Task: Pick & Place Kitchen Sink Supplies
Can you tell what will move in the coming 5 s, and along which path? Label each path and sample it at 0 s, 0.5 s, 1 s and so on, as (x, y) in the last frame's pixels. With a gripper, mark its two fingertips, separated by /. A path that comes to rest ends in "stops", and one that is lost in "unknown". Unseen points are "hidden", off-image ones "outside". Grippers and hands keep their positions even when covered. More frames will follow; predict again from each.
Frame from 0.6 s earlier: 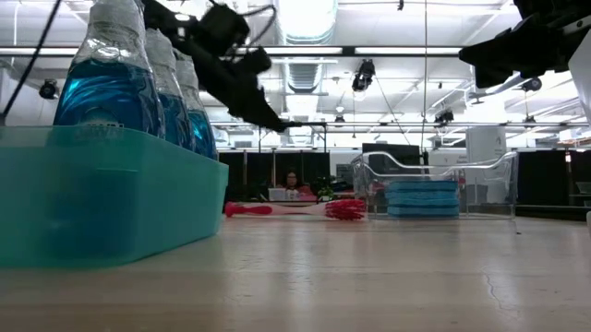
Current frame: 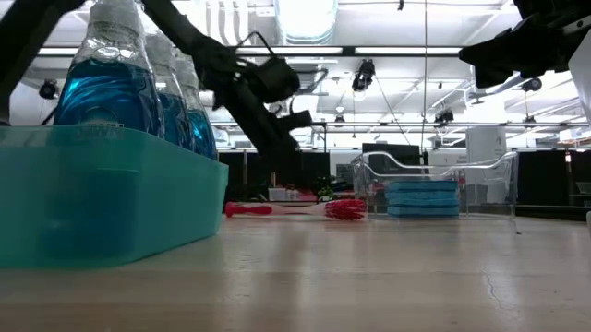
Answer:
red and white dish brush: (295, 209) (292, 206) (288, 203) (247, 140) (216, 93) hidden hidden hidden hidden hidden hidden
robot's left gripper: (305, 177)/(310, 180) (298, 206)/(301, 212) (290, 210)/(290, 211) (274, 140)/(275, 141) (196, 106)/(198, 106) (166, 168)/(168, 169) (164, 176)/(169, 178) (177, 135)/(188, 133) (187, 75)/(187, 74) (154, 34)/(154, 34) (120, 33)/(120, 33)

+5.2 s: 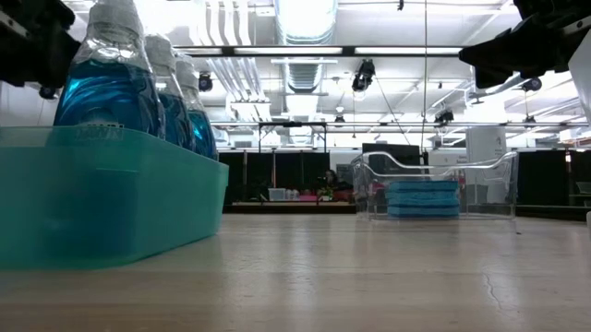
robot's left gripper: (121, 60)/(121, 60) (127, 74)/(127, 74) (137, 87)/(137, 87) stops

